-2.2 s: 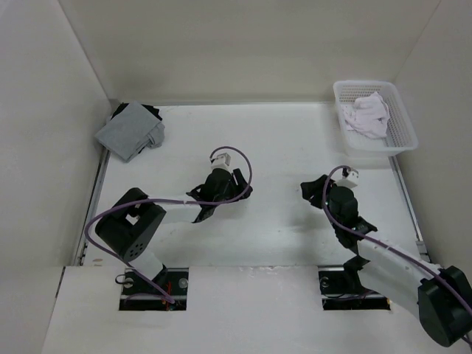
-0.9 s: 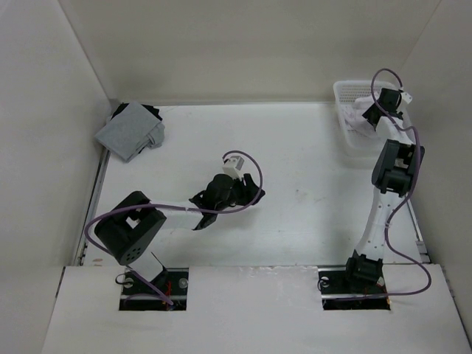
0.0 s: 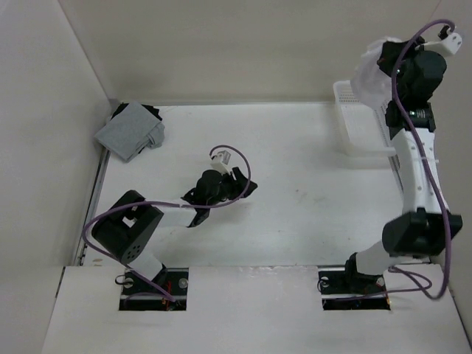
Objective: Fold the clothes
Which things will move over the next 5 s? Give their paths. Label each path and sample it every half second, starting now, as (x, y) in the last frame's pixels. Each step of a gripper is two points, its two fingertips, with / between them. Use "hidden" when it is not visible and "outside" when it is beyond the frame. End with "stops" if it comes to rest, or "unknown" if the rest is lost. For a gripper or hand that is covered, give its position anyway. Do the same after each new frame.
white tank top: (373, 72) (298, 141) (252, 184) (252, 184) (252, 183) (254, 176) (250, 169) (247, 169) (254, 194) (251, 180) (248, 180)
robot's left gripper: (247, 184)/(256, 184) (208, 170)/(216, 166) (210, 199)/(215, 197) (248, 231)/(257, 237) (248, 231)/(254, 235) (238, 199)/(241, 200) (207, 180)/(209, 179) (199, 138)/(201, 137) (180, 164)/(182, 163) (187, 188)/(188, 186) (188, 190)/(190, 189)
robot's right gripper: (387, 41)/(387, 41) (290, 126)/(295, 128) (274, 198)/(278, 199) (290, 196)/(296, 198) (293, 198)/(299, 201) (291, 192)/(300, 196) (279, 180)/(279, 180) (282, 141)/(282, 141) (285, 173)/(285, 173) (277, 140)/(283, 143) (269, 179)/(274, 180)

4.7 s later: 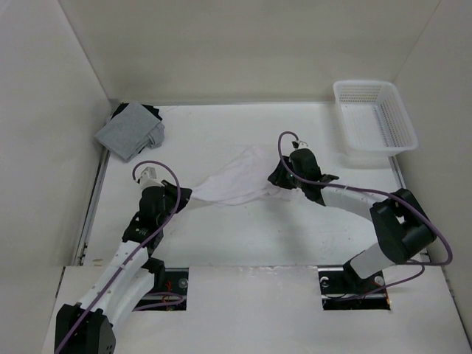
white tank top: (248, 180) (248, 180) (248, 180) (251, 160) (237, 151) (237, 148) (234, 128) (238, 161) (238, 171) (239, 146) (241, 140)
robot's left gripper: (188, 190)/(190, 189) (188, 191)/(190, 190) (188, 190)/(190, 188) (164, 132)/(165, 132) (127, 96)/(128, 96) (167, 83)/(168, 81) (143, 58)/(145, 57) (179, 190)/(181, 189) (184, 188)/(186, 187) (191, 107)/(198, 101) (188, 162)/(194, 157)
robot's right gripper: (269, 178)/(273, 179) (268, 182)/(271, 182) (270, 178)/(270, 178) (325, 127)/(325, 127) (346, 82)/(346, 82) (291, 61)/(291, 61) (315, 54)/(315, 54) (287, 202)/(287, 202) (286, 200)/(286, 200) (286, 101)/(290, 104) (286, 158)/(286, 158)

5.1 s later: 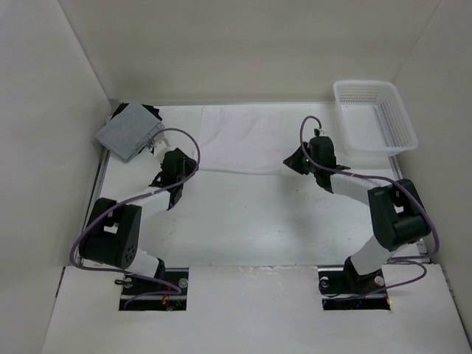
white tank top: (241, 140) (241, 140) (241, 140) (241, 140) (241, 140) (238, 151) (232, 187) (233, 209) (238, 186) (236, 194) (235, 198)
robot's left gripper: (188, 165)/(194, 161) (189, 171)/(194, 165) (193, 165)/(194, 163) (193, 165)/(194, 164) (193, 165)/(194, 164) (189, 164)/(190, 162) (150, 150)/(151, 150) (188, 156)/(189, 155) (194, 143)/(196, 141) (181, 178)/(182, 177) (177, 205)/(180, 201)
robot's right gripper: (286, 161)/(286, 161) (284, 170)/(289, 173) (282, 172)/(286, 176) (280, 169)/(282, 172) (281, 172)/(281, 172) (286, 167)/(286, 167) (316, 173)/(316, 173) (296, 159)/(296, 159) (290, 149)/(290, 149) (288, 192)/(288, 192) (284, 217)/(285, 217)

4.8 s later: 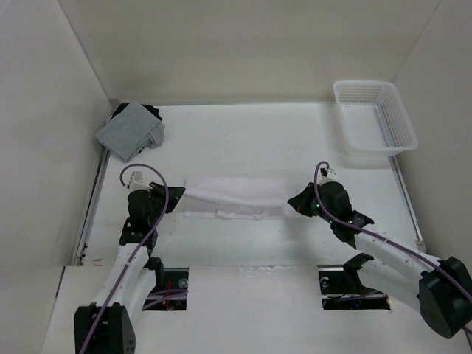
white tank top: (235, 198) (236, 199) (236, 199) (249, 198) (257, 197) (249, 199) stops
robot's left gripper: (182, 189)/(183, 187) (177, 207)/(180, 203) (204, 202)/(208, 200) (212, 189)/(216, 187) (216, 184)/(221, 182) (197, 177)/(201, 174) (235, 194)/(239, 193) (229, 188)/(232, 187) (208, 174)/(214, 171) (199, 182)/(210, 178) (194, 190)/(205, 186)
robot's right gripper: (288, 200)/(288, 200) (285, 214)/(292, 217) (278, 202)/(283, 205) (293, 192)/(293, 192) (267, 180)/(267, 180) (225, 200)/(239, 198) (256, 200)/(256, 200) (249, 206)/(249, 206) (254, 201)/(258, 201) (296, 182)/(308, 186) (311, 190)/(323, 197)

